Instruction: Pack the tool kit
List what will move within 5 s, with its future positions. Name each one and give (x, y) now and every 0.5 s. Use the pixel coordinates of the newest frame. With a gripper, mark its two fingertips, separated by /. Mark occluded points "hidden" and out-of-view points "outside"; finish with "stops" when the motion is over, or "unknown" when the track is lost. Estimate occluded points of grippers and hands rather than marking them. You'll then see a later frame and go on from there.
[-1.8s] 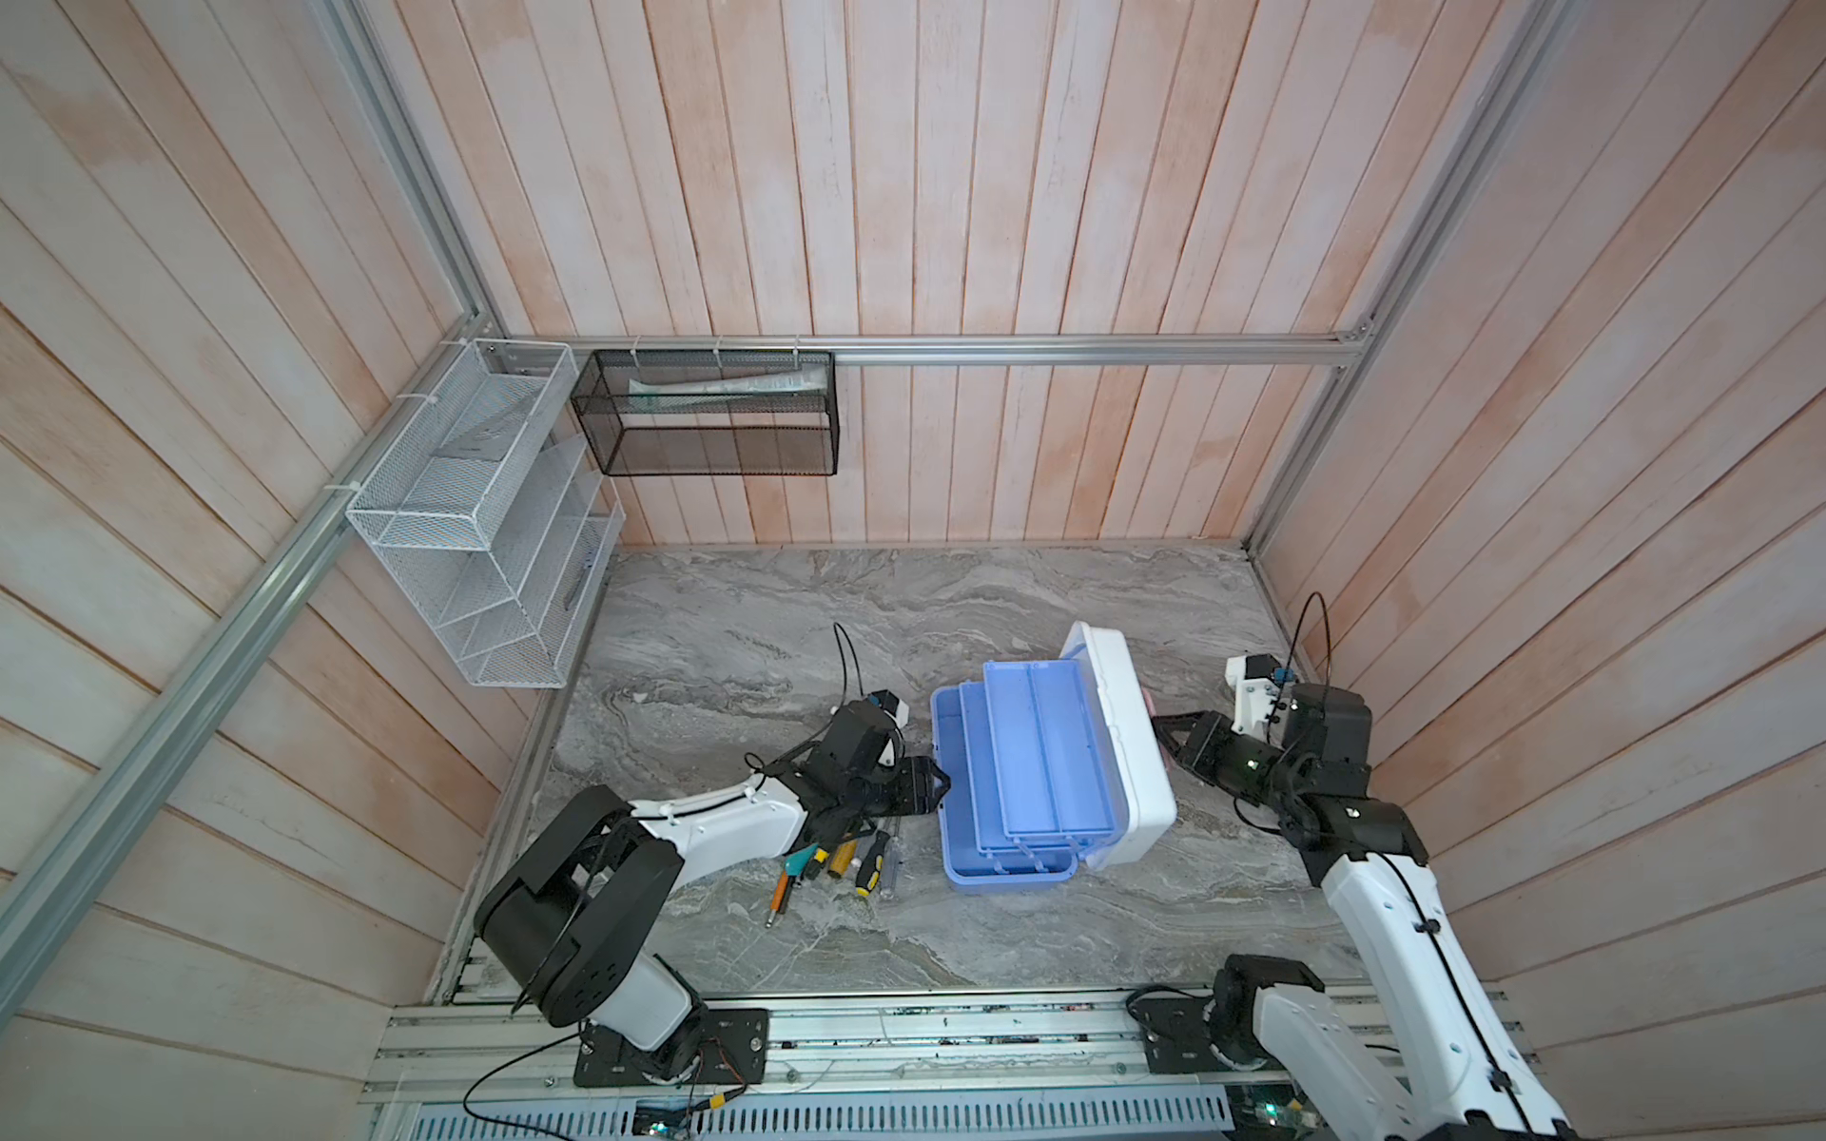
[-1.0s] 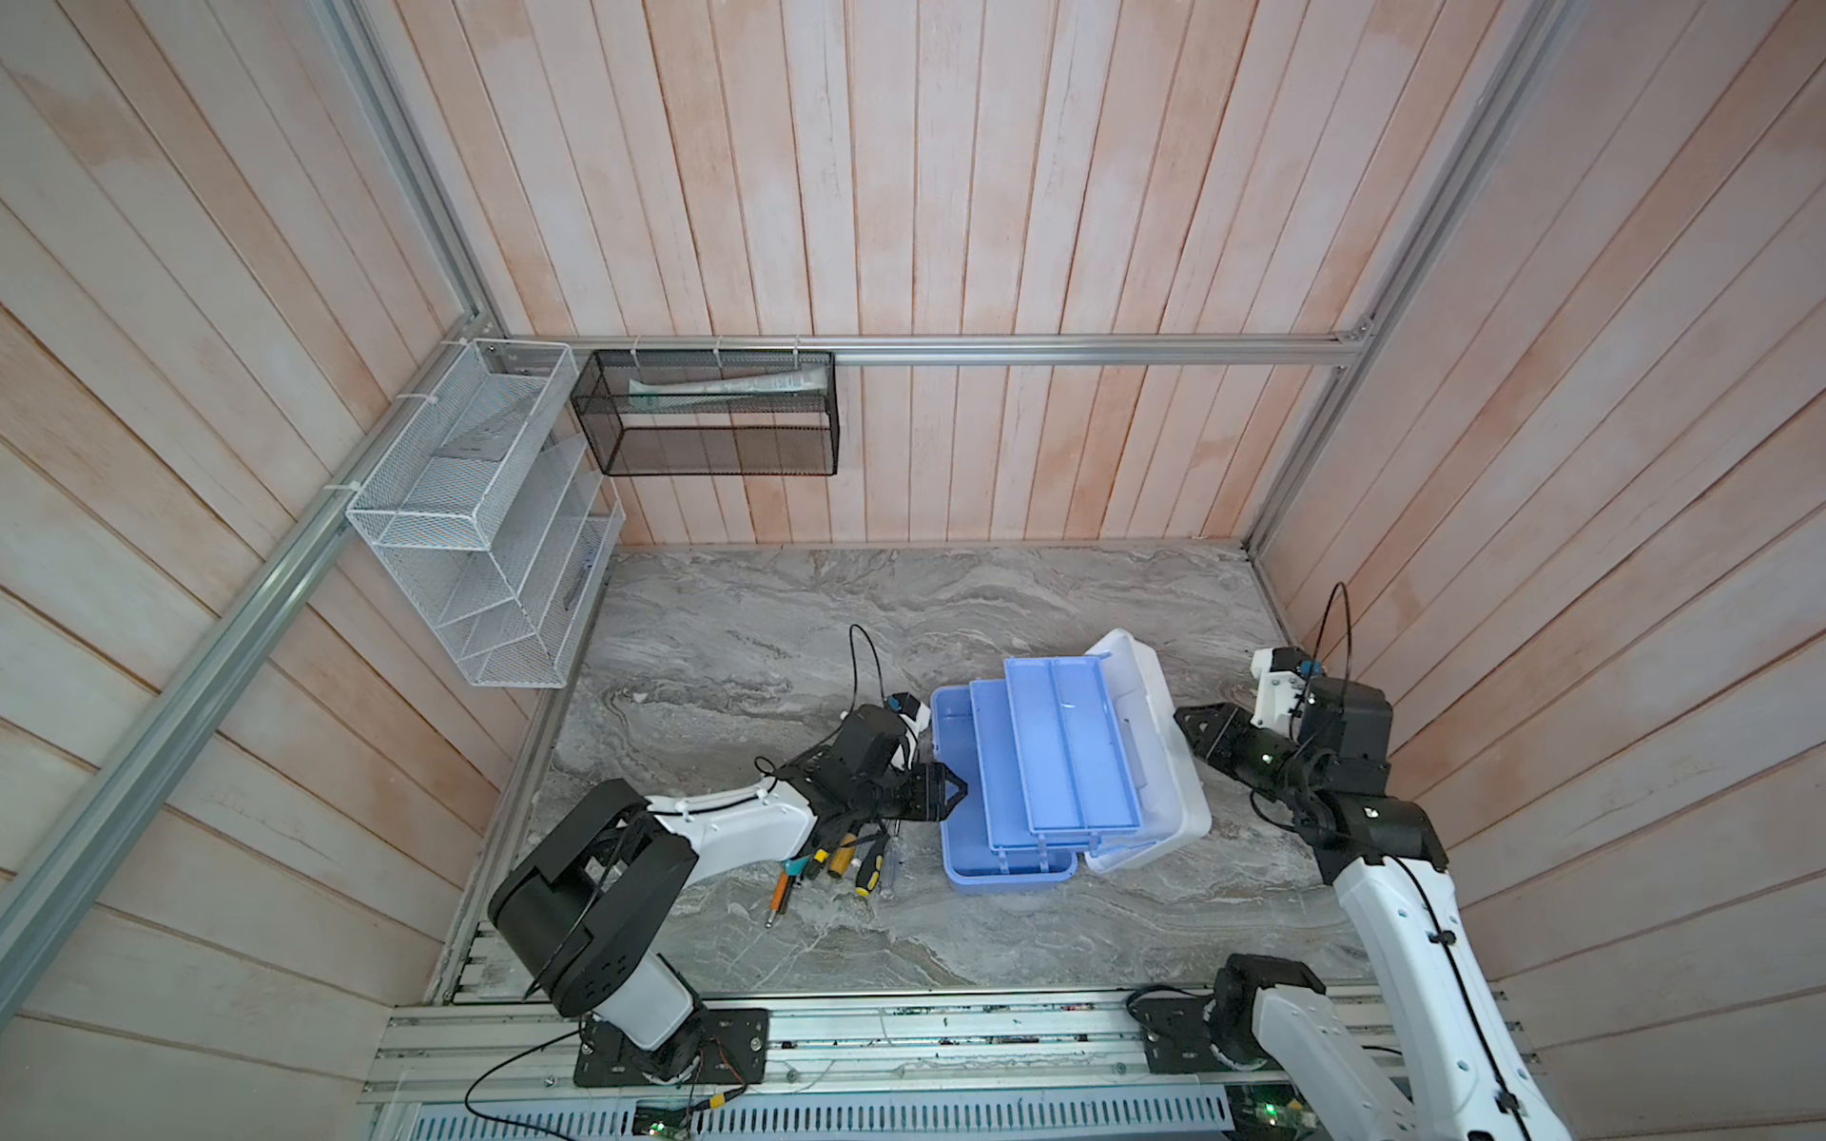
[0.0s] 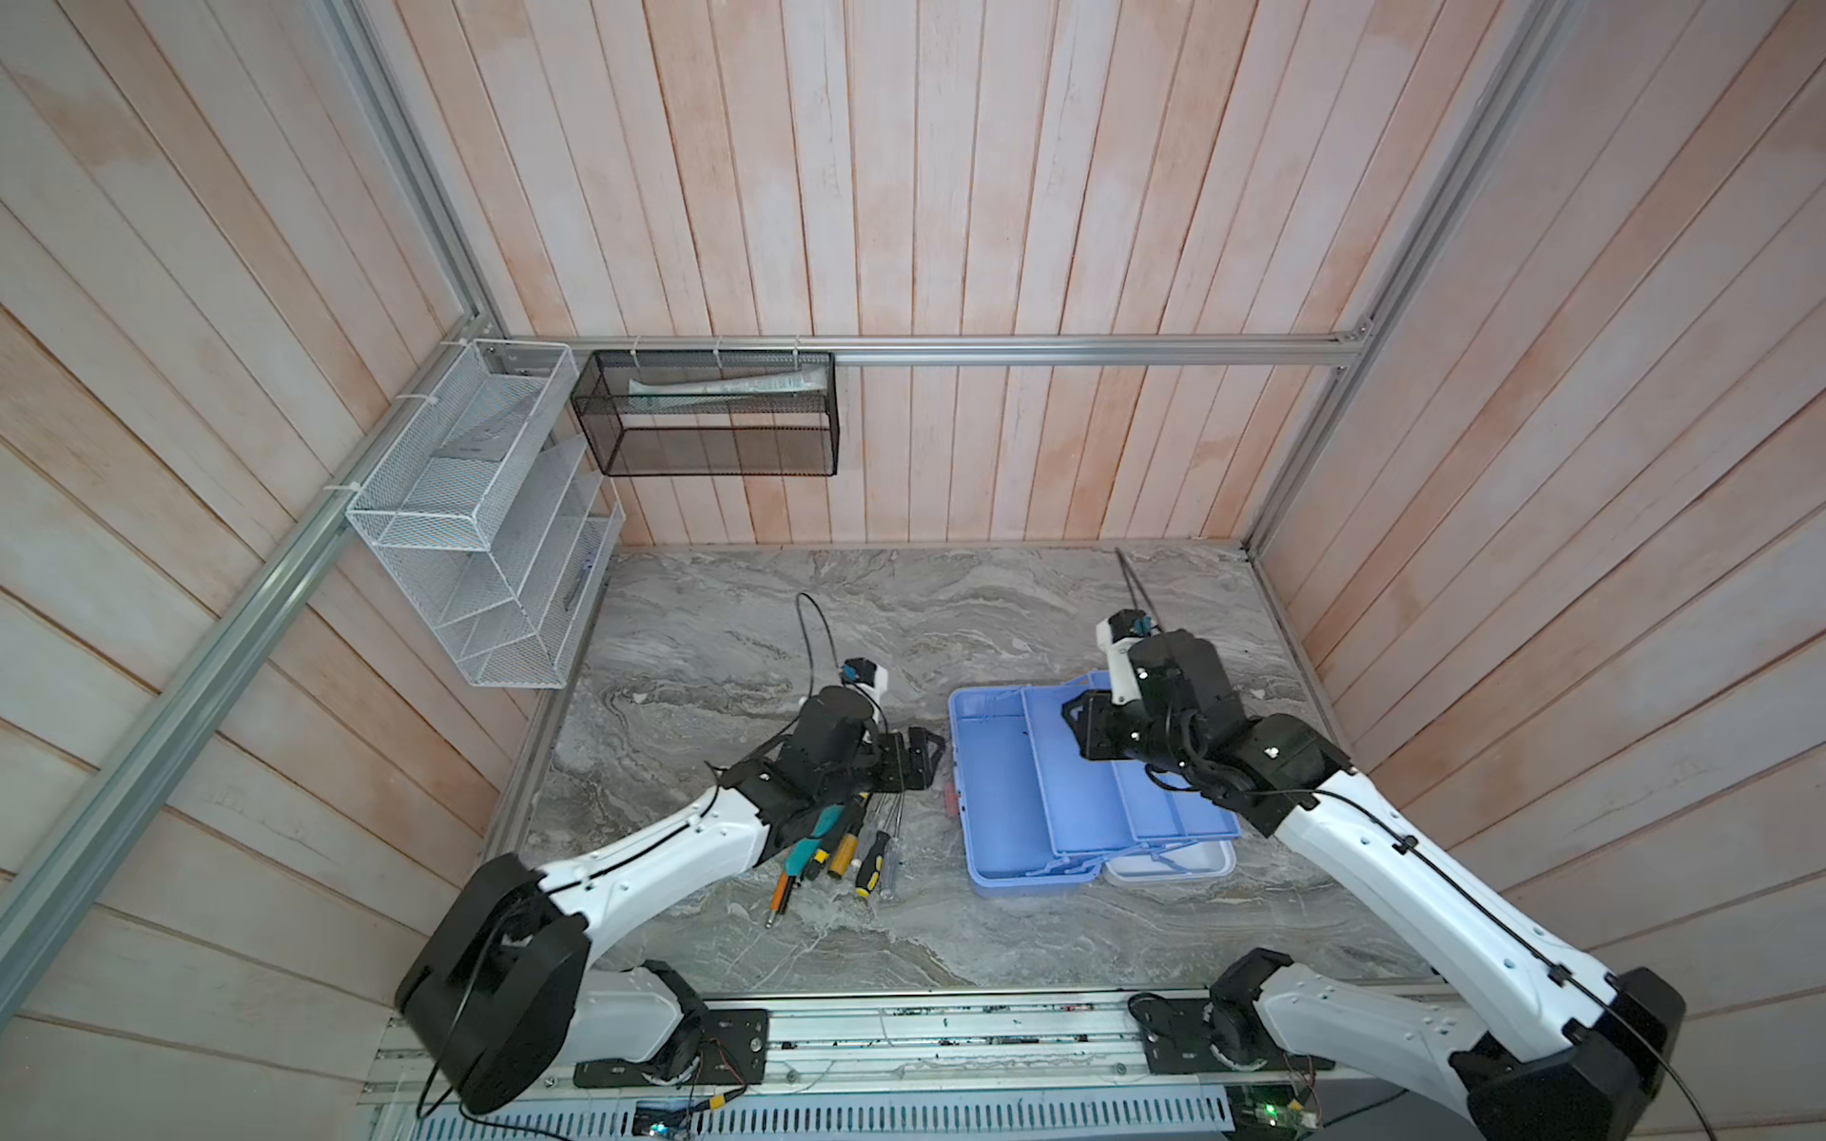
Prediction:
left gripper: (936, 764)/(941, 739) (779, 773)/(762, 719) stops
right gripper: (1076, 736)/(1064, 707) (876, 839)/(893, 841) (871, 874)/(894, 876) (875, 883)/(897, 883) (887, 874)/(903, 874) (895, 859)/(906, 859) (916, 813)/(928, 813) (1031, 758)/(1042, 758) (1076, 770)/(1088, 768) (1101, 778)/(1114, 776) (1044, 774)/(1064, 776)

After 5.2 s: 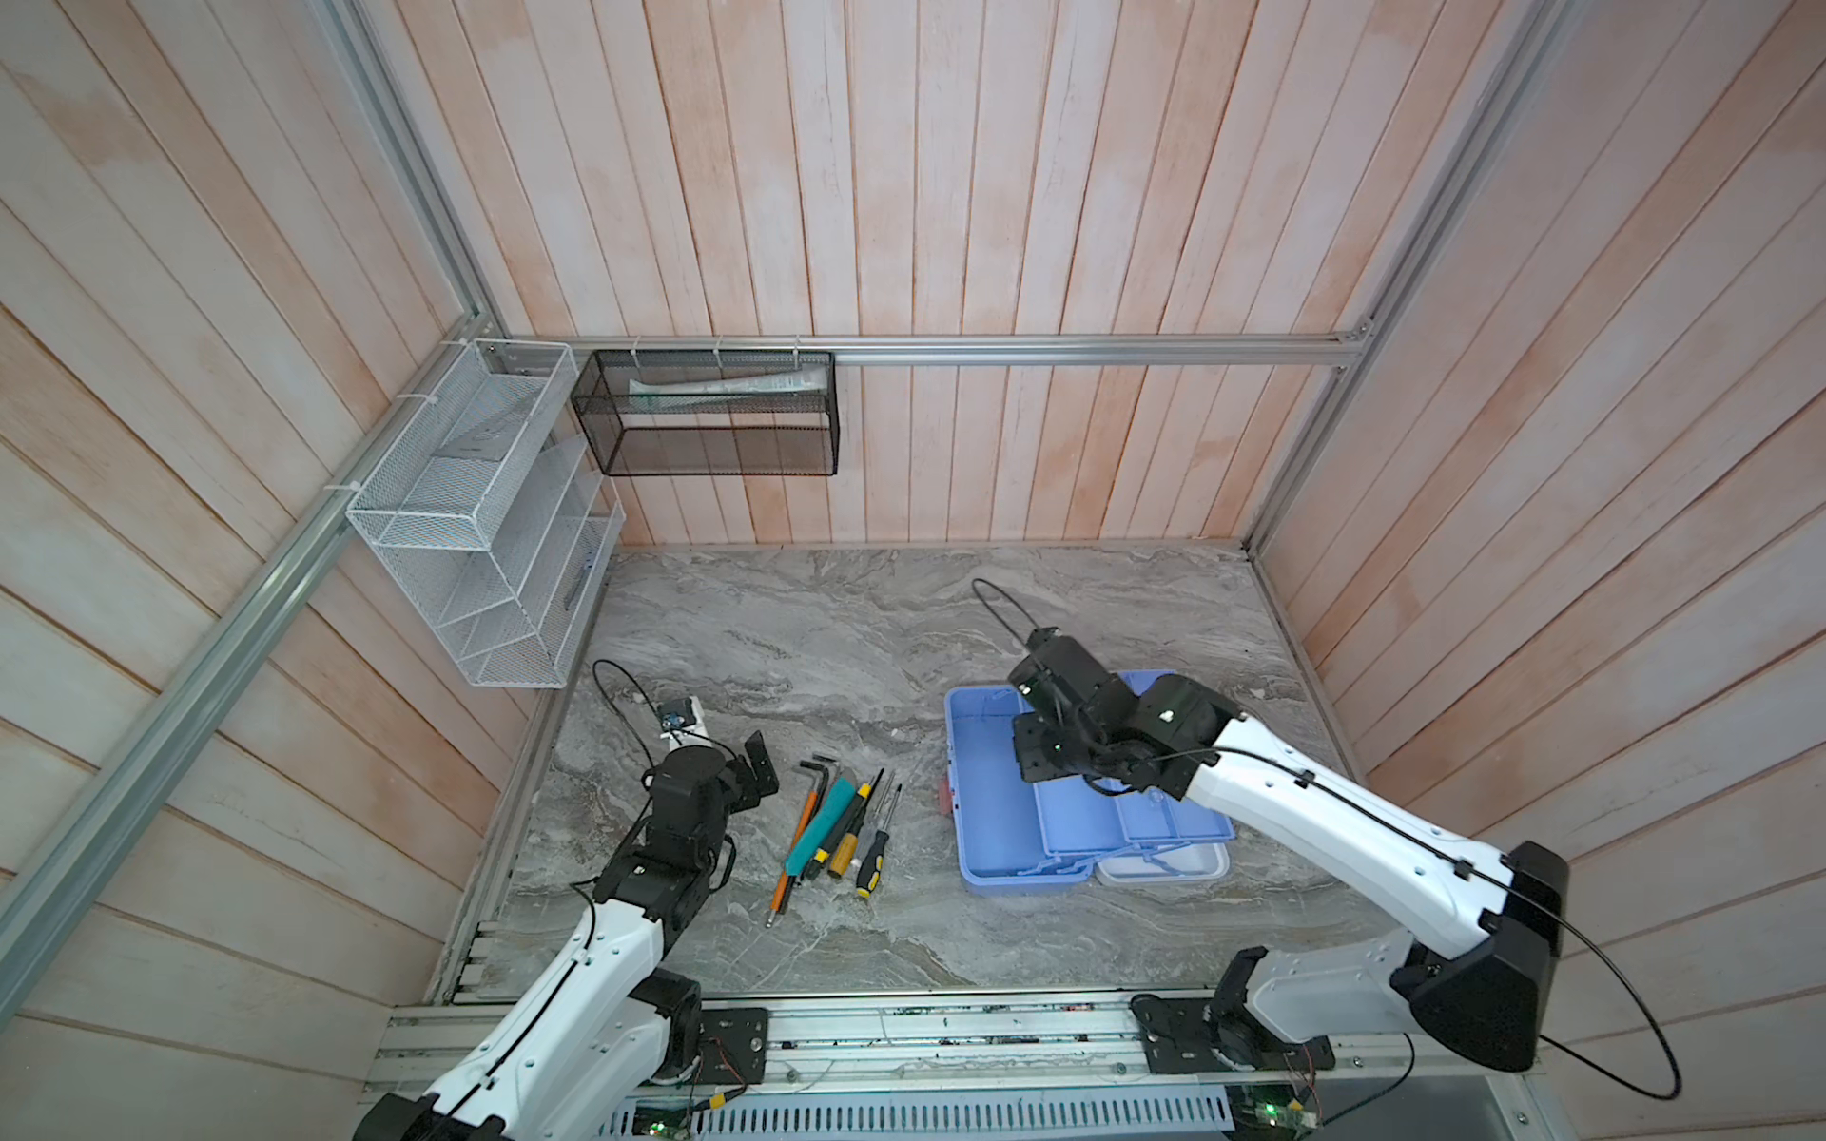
black screwdriver with yellow cap: (876, 847) (876, 847) (876, 847) (880, 848) (895, 850) (899, 850) (901, 847) (920, 810) (967, 750) (1052, 743) (1121, 756)
right gripper: (1021, 773)/(1044, 776) (873, 864)/(896, 867) (867, 871)/(891, 872) (867, 876)/(891, 876) (888, 879)/(905, 878) (896, 878)/(913, 875) (899, 873)/(916, 870) (918, 835)/(935, 832) (960, 776)/(977, 773) (1043, 770)/(1061, 768) (1113, 779)/(1130, 776)

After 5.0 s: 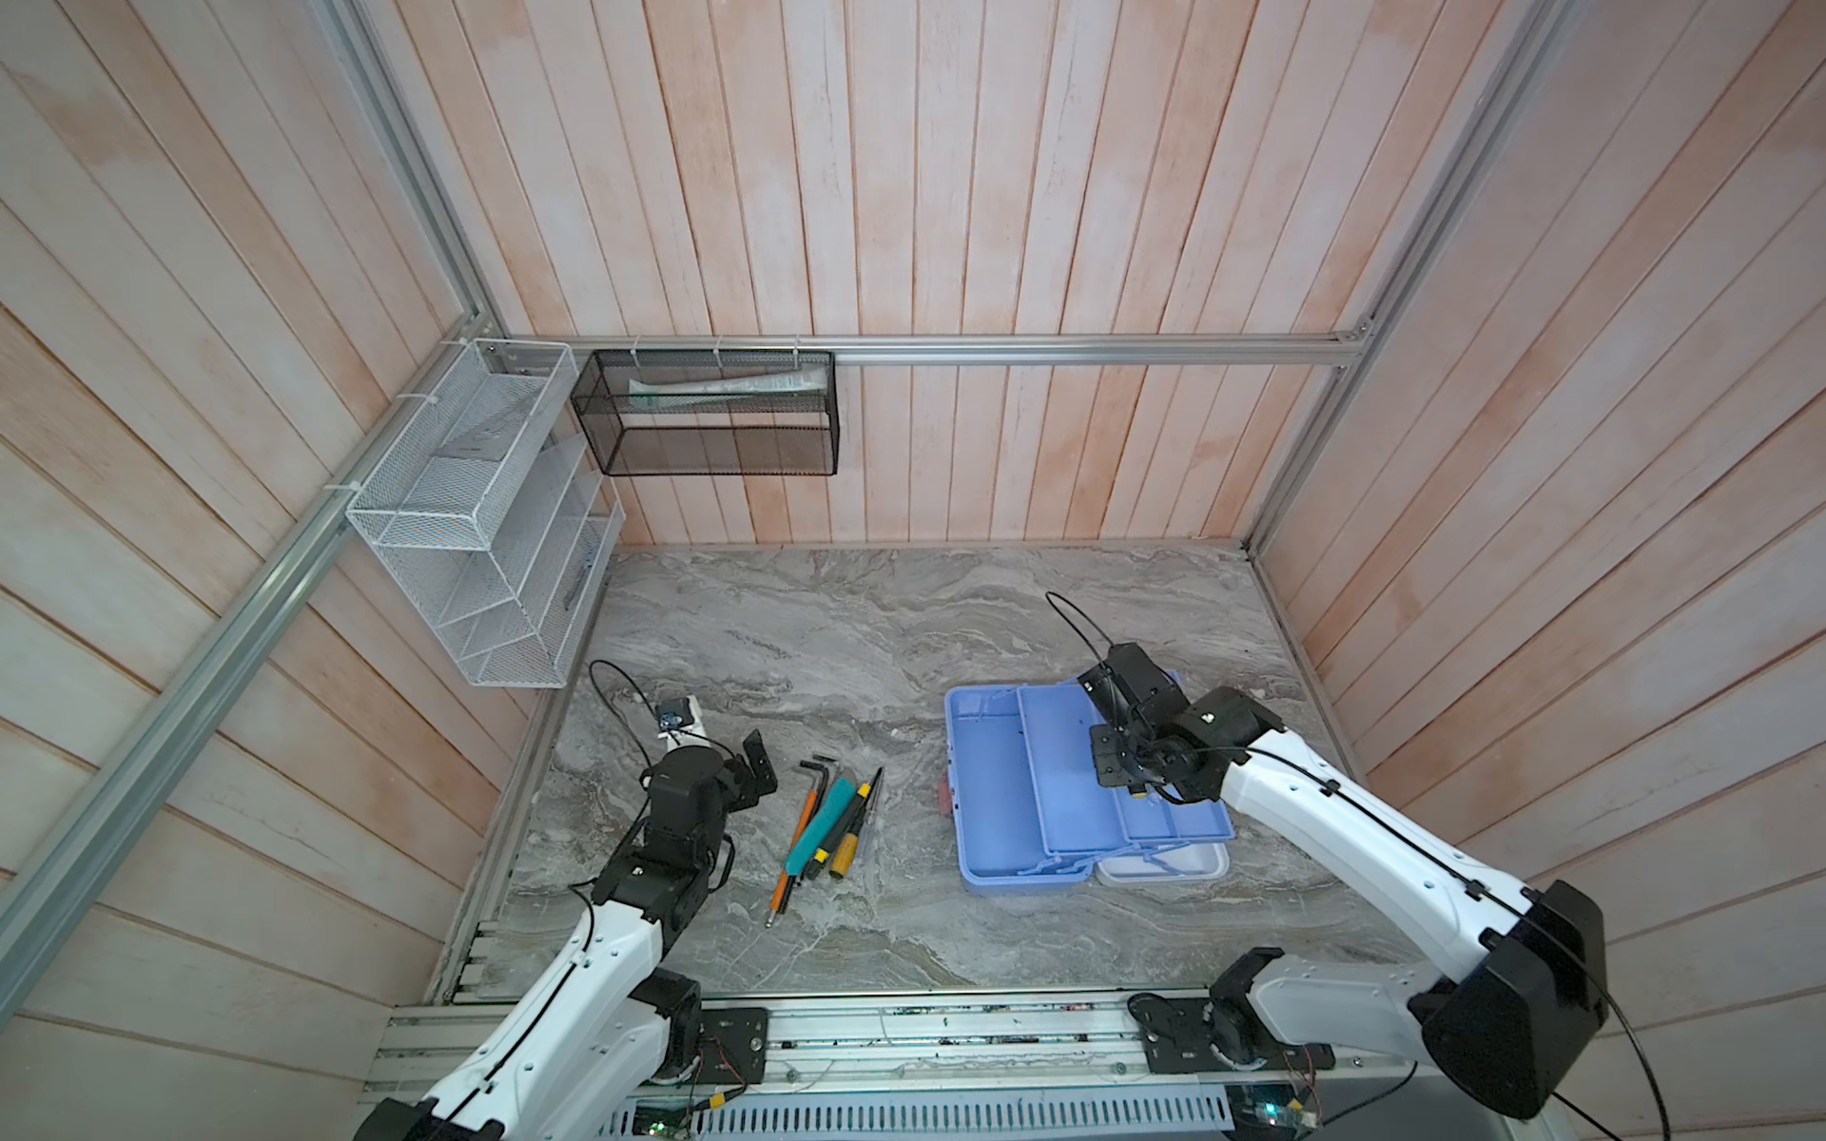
right gripper: (1113, 779)/(1130, 776) (1104, 770)/(1128, 767) (1036, 775)/(1062, 774) (908, 819)/(931, 820) (853, 860)/(876, 860) (849, 856)/(870, 856) (860, 851)/(877, 851) (864, 842)/(882, 842) (862, 851)/(879, 851) (865, 855)/(879, 855) (874, 835)/(885, 835)

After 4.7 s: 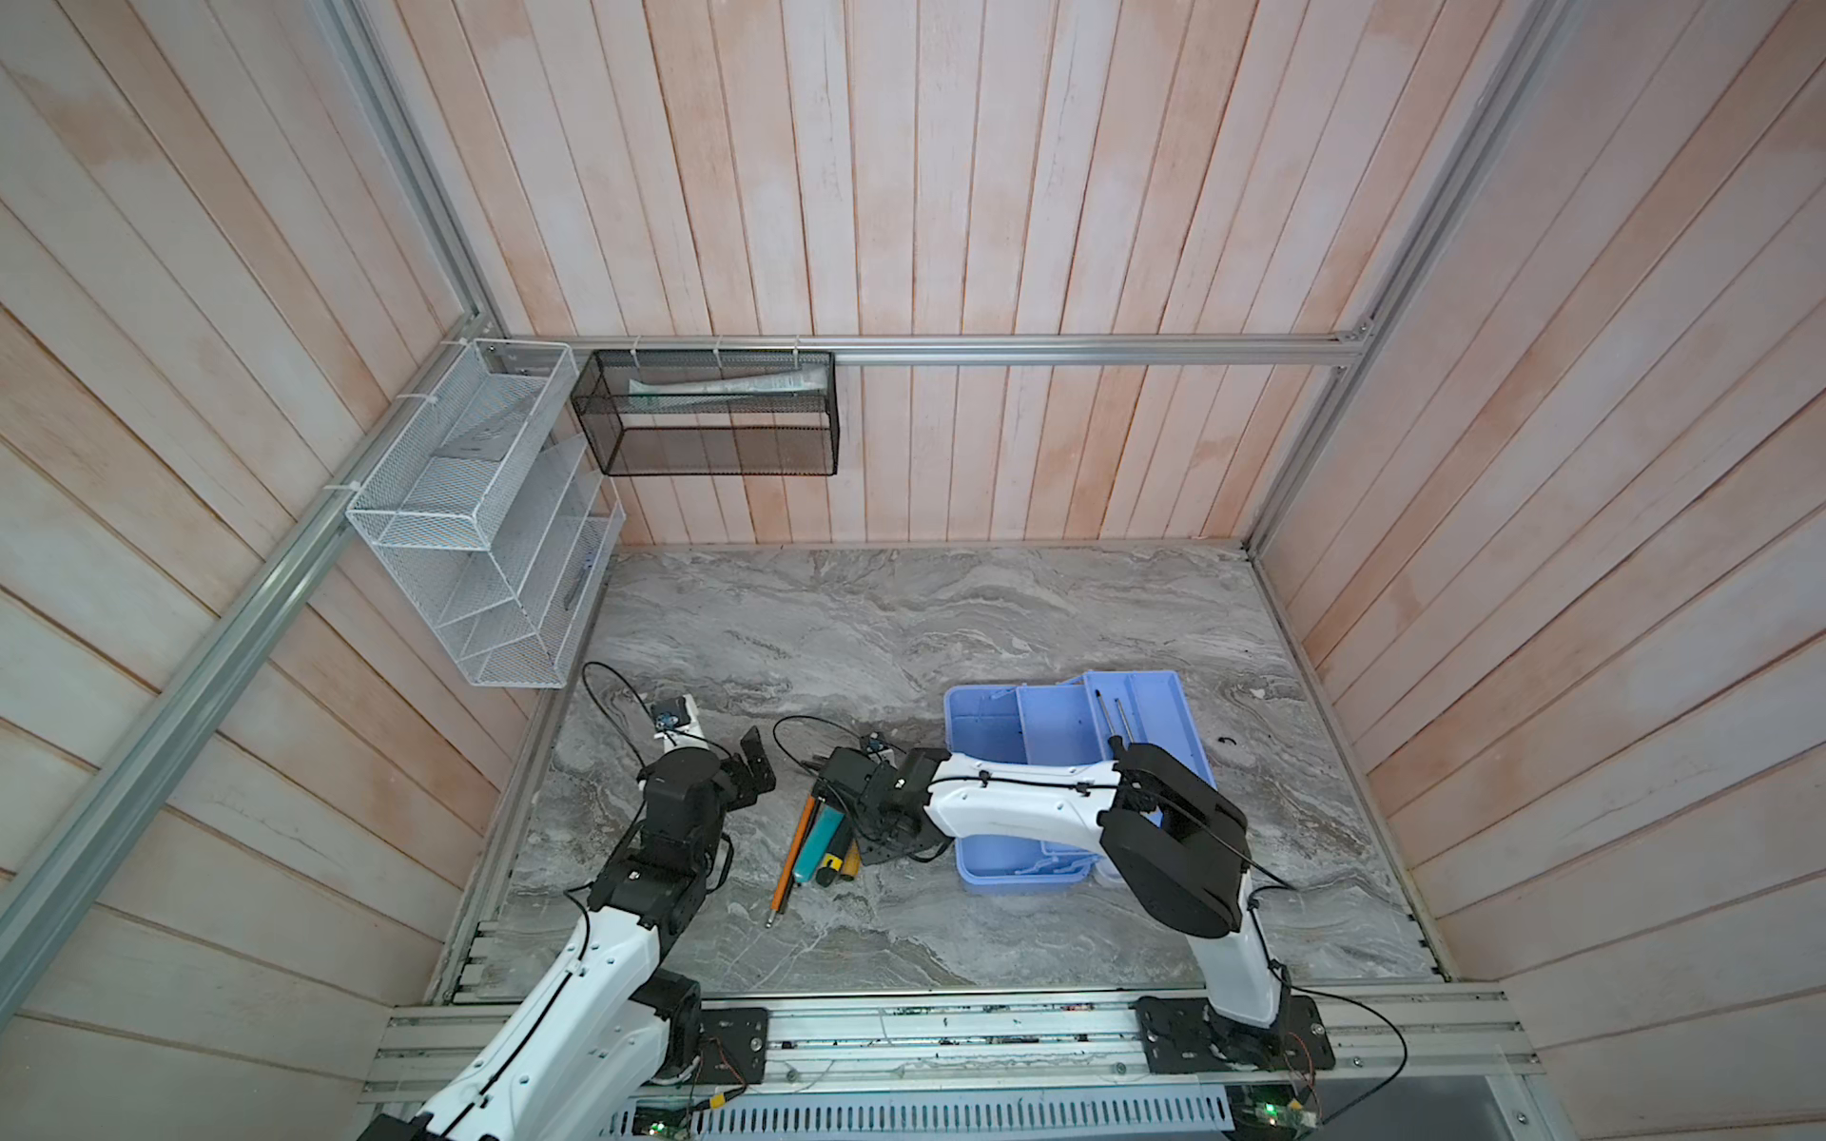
right gripper: (867, 856)/(879, 856) (878, 821)/(890, 821) (917, 788)/(929, 788) (1068, 762)/(1080, 762) (1141, 757)/(1152, 757) (1141, 764)/(1159, 763) (1059, 764)/(1081, 765) (891, 806)/(914, 808) (837, 834)/(859, 834) (840, 839)/(863, 839) (850, 848)/(873, 848)

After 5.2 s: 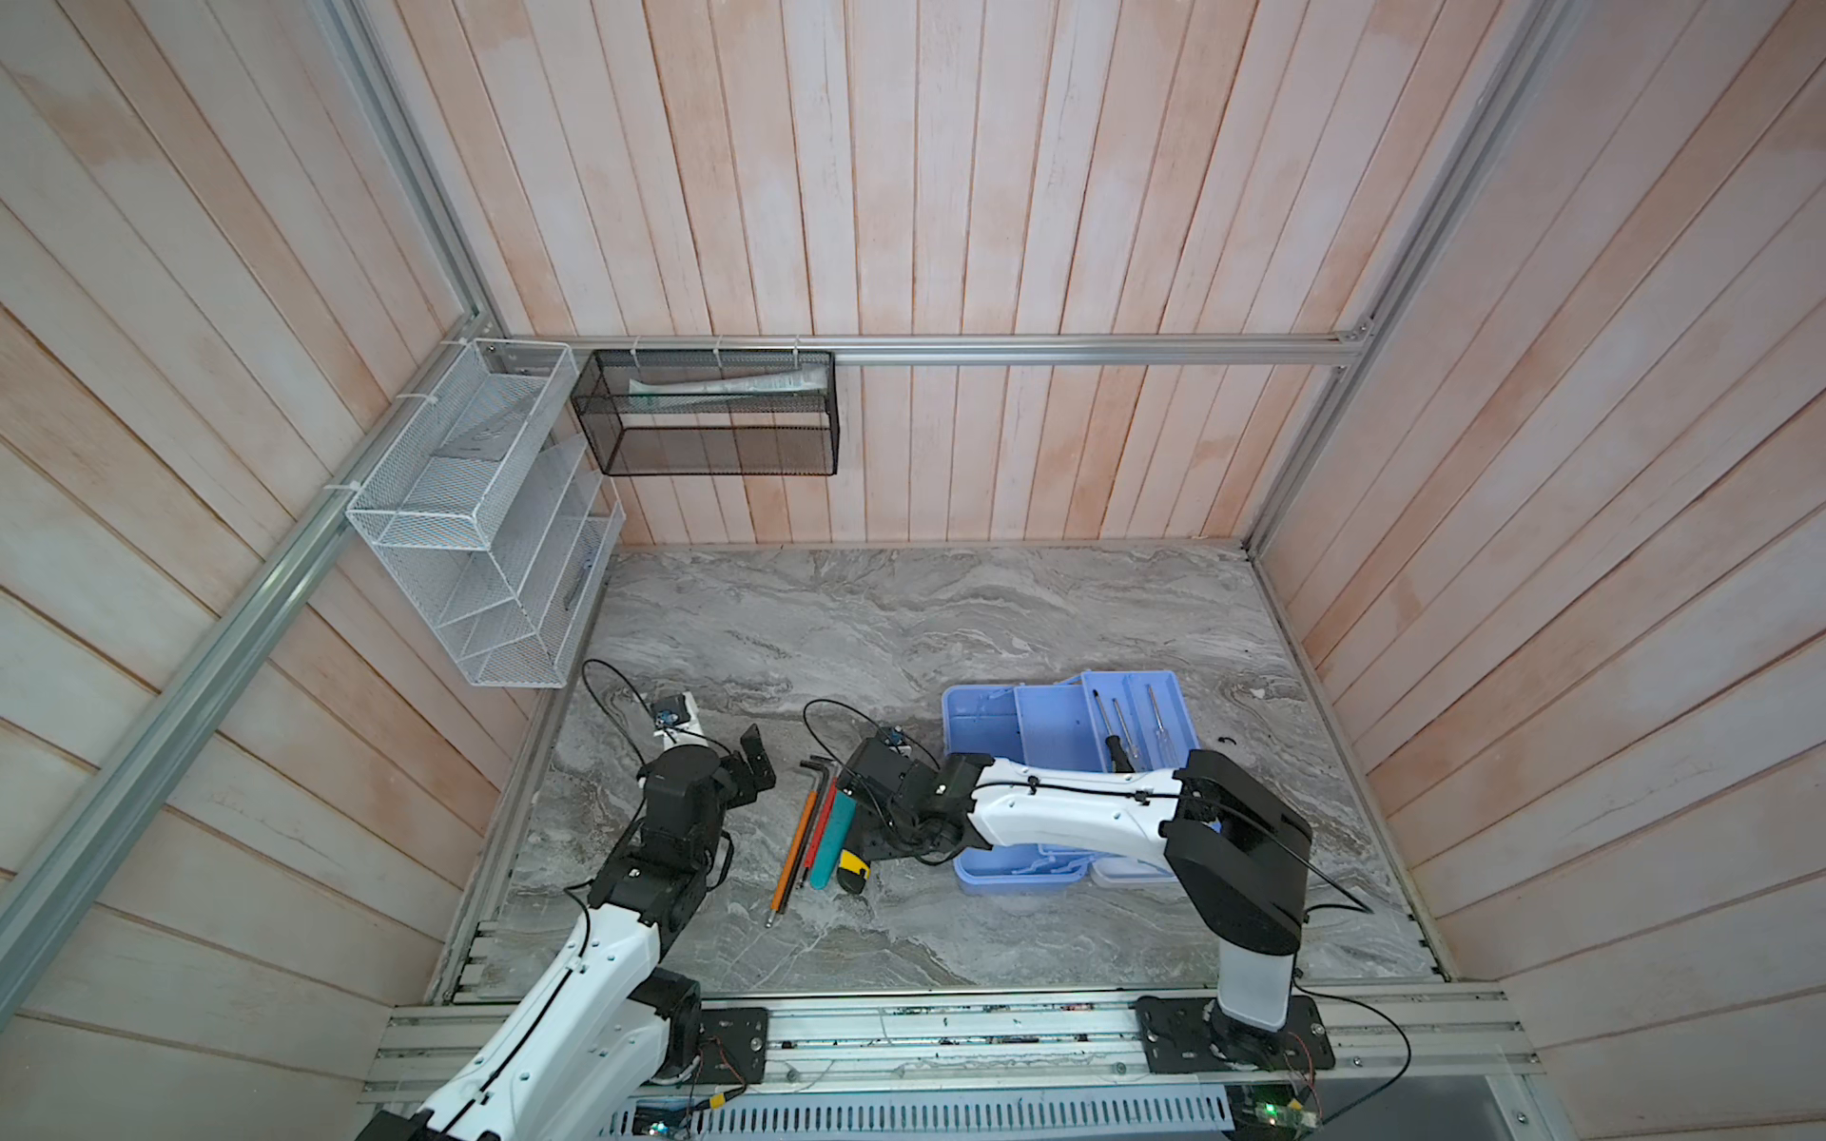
orange-handled screwdriver: hidden (864, 841) (864, 841) (866, 843) (875, 845) (887, 847) (889, 845) (894, 839) (899, 833) (961, 780) (1073, 743)
right gripper: (856, 853)/(879, 853) (856, 853)/(879, 853) (849, 851)/(872, 851) (843, 842)/(867, 842) (846, 841)/(873, 841) (862, 844)/(887, 844) (878, 843)/(898, 843) (884, 839)/(903, 839) (890, 836)/(907, 836) (951, 784)/(968, 782) (1062, 749)/(1079, 746)

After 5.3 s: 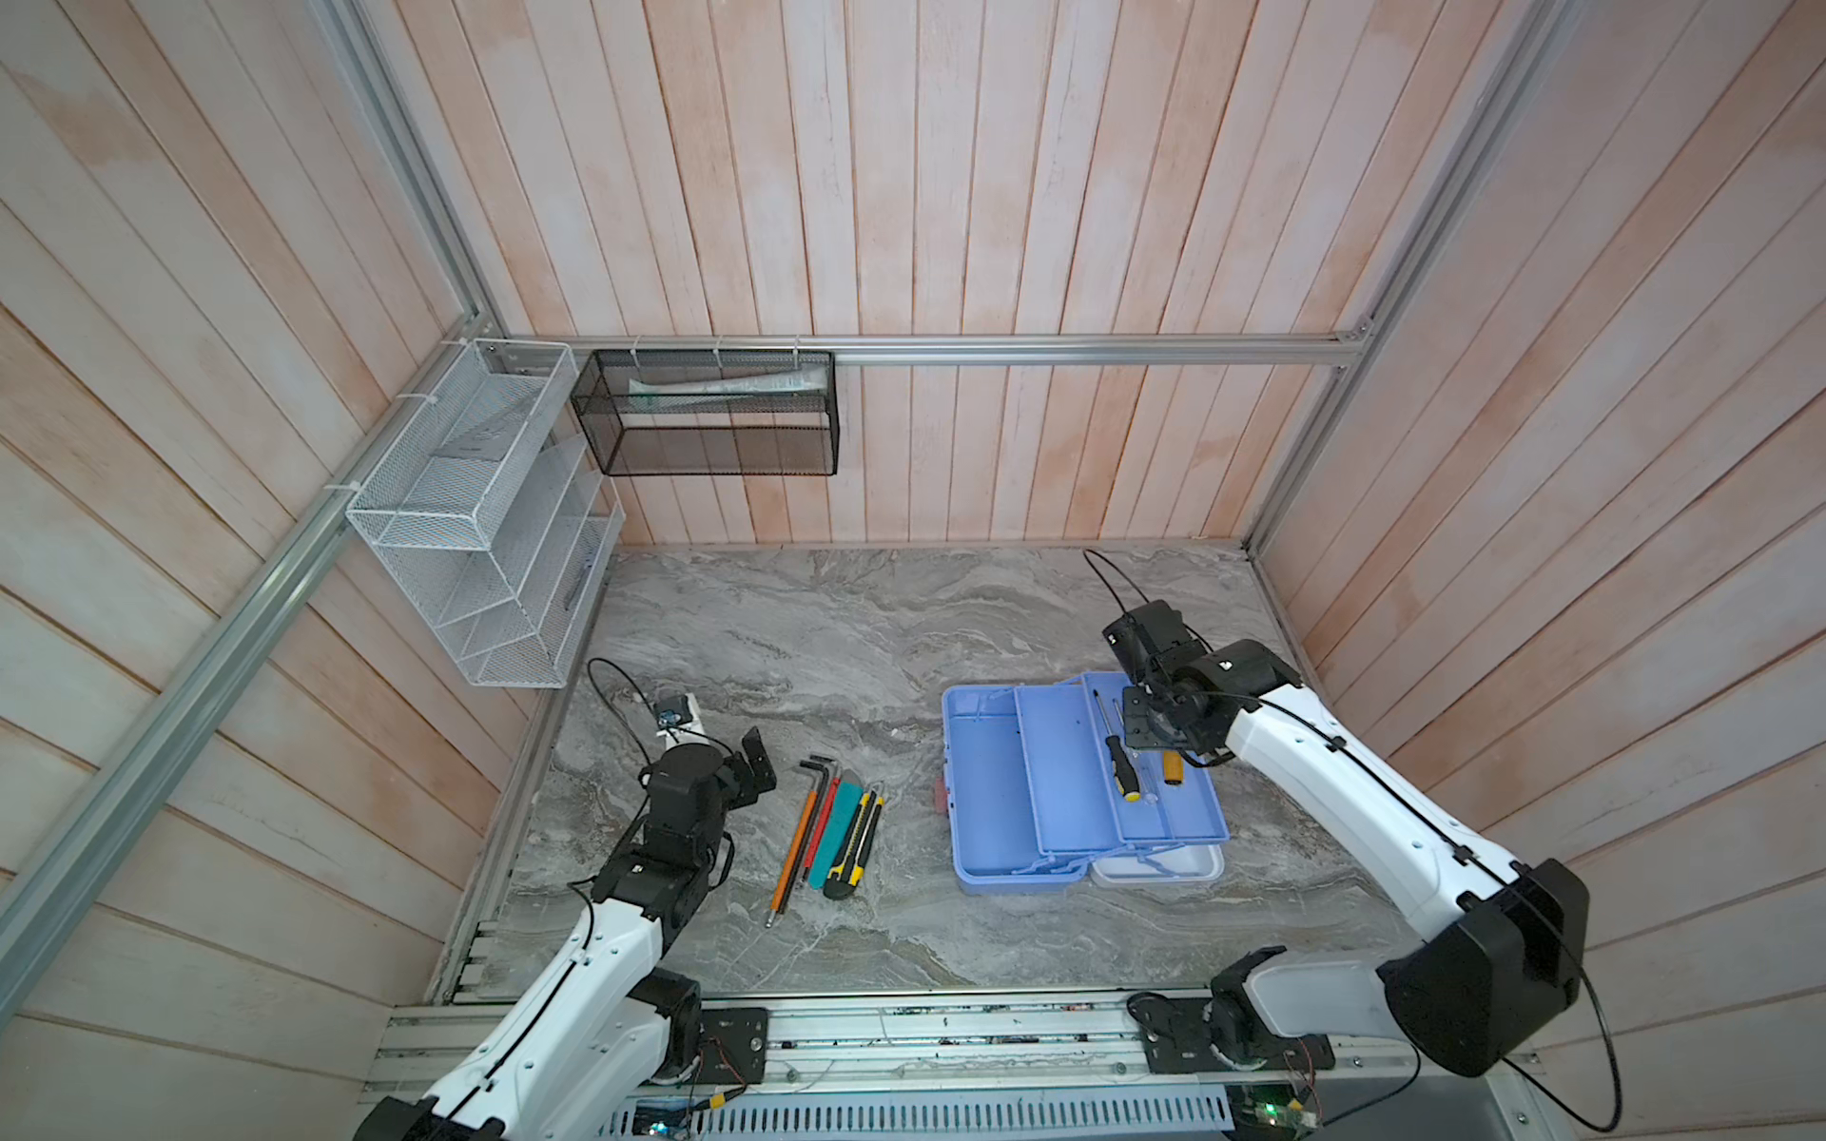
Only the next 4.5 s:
right gripper: (1155, 747)/(1173, 745) (1168, 755)/(1188, 752) (1129, 724)/(1154, 723) (1007, 725)/(1033, 725) (891, 803)/(915, 805) (849, 835)/(874, 838) (837, 858)/(865, 859) stops

